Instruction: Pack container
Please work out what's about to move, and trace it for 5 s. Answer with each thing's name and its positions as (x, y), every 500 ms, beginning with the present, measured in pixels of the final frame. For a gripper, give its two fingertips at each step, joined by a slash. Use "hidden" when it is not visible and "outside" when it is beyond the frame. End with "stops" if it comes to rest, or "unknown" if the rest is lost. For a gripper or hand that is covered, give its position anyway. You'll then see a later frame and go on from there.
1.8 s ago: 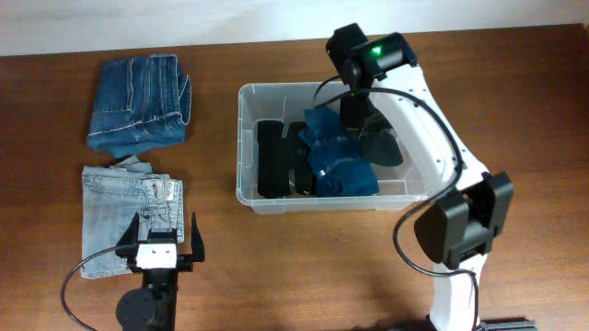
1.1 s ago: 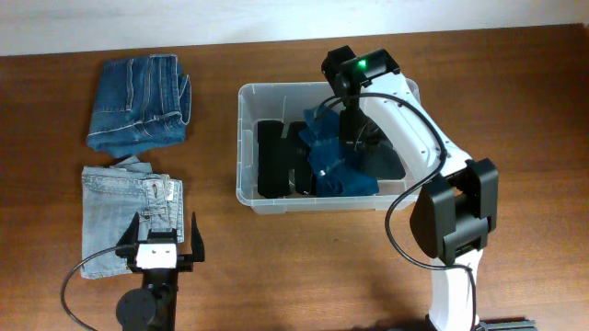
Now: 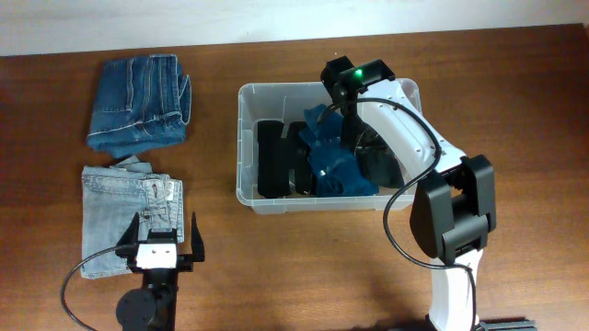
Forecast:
robot's right gripper: (368, 149)/(382, 149) (370, 135)/(388, 135) (362, 111)/(416, 112) (412, 147)/(475, 153) (415, 162)/(477, 170) (414, 165)/(476, 173) (447, 178)/(499, 198) (421, 196)/(466, 199) (414, 193)/(458, 192) (409, 198)/(456, 192) (406, 202)/(452, 196)

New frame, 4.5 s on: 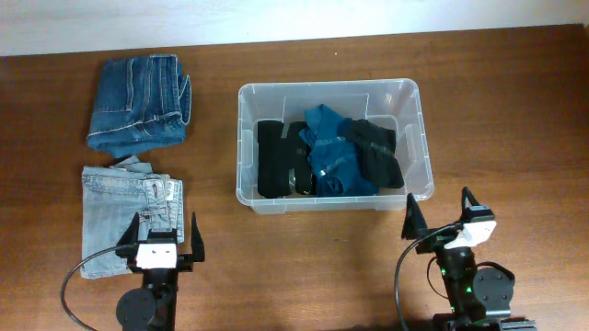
robot's left gripper: (138, 215)/(191, 215) (138, 215)/(191, 215) (138, 215)/(191, 215) (138, 215)/(191, 215) (138, 215)/(191, 215) (138, 204)/(195, 208) (84, 153)/(148, 157) (44, 169)/(100, 168) (61, 210)/(107, 198) (67, 216)/(104, 198) (80, 226)/(112, 208)

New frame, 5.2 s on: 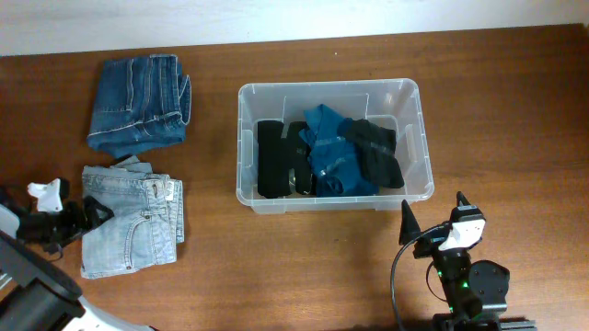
light blue folded jeans: (132, 219) (132, 219) (136, 218) (149, 215) (151, 209) (133, 175) (152, 145) (228, 122) (303, 98) (346, 101) (381, 110)
robot's left gripper: (81, 232)/(112, 213) (94, 225)/(118, 206) (102, 224)/(123, 206) (121, 219)/(129, 208) (130, 218)/(131, 217) (119, 189)/(120, 188) (114, 118)/(115, 118) (201, 94)/(203, 93) (307, 93)/(310, 93) (352, 95)/(355, 94) (381, 104)/(385, 104)

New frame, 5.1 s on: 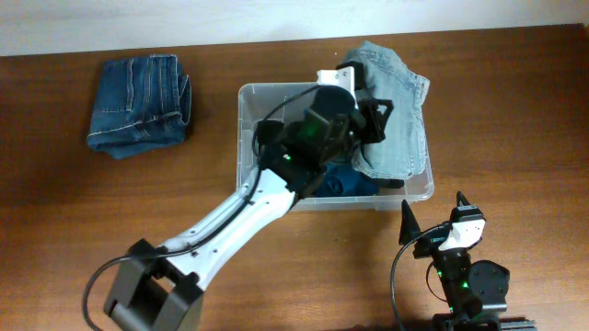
light blue folded jeans: (387, 112) (390, 120) (380, 127) (368, 140) (359, 143) (353, 144) stops
robot's left gripper: (387, 106)/(391, 106) (389, 115)/(393, 114) (357, 121)/(365, 119) (335, 130)/(376, 123) (299, 132)/(342, 136) (281, 128)/(322, 130) (295, 140)/(322, 142) (307, 123)/(328, 127) (335, 139)/(345, 143) (338, 161)/(350, 165) (315, 99)/(361, 119)

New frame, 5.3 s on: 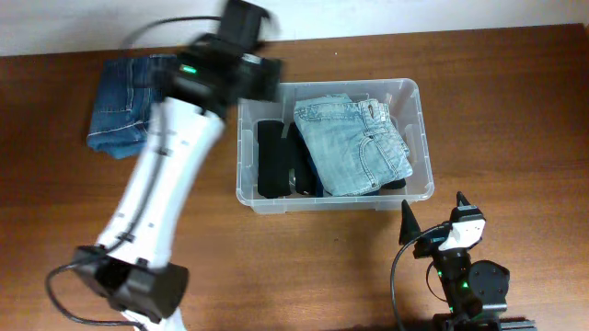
dark blue folded jeans: (140, 105) (140, 105) (140, 105) (140, 105) (144, 111) (151, 122) (156, 126) stops
robot's left gripper: (218, 70)/(270, 78) (90, 70)/(121, 61) (113, 92)/(123, 89) (123, 111)/(131, 109) (132, 128)/(135, 127) (156, 139)/(156, 139) (143, 148)/(179, 128) (120, 149)/(158, 124) (95, 159)/(131, 127) (92, 160)/(127, 128) (100, 157)/(131, 125)

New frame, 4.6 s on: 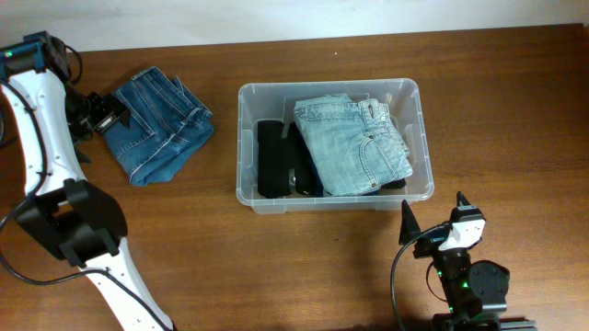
dark blue folded jeans: (156, 126) (156, 126) (156, 126) (156, 126) (157, 125) (161, 126) (152, 95) (207, 87) (296, 106) (325, 122) (315, 137)
robot's left gripper: (92, 160)/(127, 127) (101, 159)/(131, 127) (112, 163)/(138, 131) (120, 157)/(144, 126) (133, 150)/(142, 138) (135, 142)/(139, 138) (120, 91)/(126, 88) (221, 91)/(227, 90) (306, 117)/(313, 117) (313, 124)/(319, 124) (283, 136)/(316, 131)

